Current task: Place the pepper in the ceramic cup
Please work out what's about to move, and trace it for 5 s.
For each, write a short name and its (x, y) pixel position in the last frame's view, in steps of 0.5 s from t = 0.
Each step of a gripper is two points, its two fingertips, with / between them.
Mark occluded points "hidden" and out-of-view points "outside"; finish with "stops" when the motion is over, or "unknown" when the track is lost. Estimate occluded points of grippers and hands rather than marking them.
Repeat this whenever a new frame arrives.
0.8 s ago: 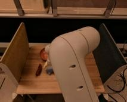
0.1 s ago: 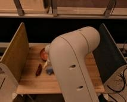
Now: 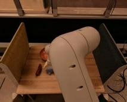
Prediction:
robot's right gripper: (46, 69)/(58, 69) (46, 69)/(58, 69) (46, 69)/(58, 69) (42, 69)/(55, 66) (32, 69)/(45, 64) (33, 70)/(46, 65) (33, 72)/(46, 68) (34, 73)/(43, 70) (38, 70)/(40, 69) (45, 68)/(46, 67) (48, 65)/(49, 65)

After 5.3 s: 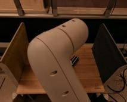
robot's right gripper: (50, 60)/(51, 60) (55, 56)/(56, 56) (55, 56)/(55, 55) (60, 53)/(61, 53) (64, 55)/(65, 55) (67, 57)/(68, 57) (64, 56)/(71, 57) (61, 56)/(74, 57) stops

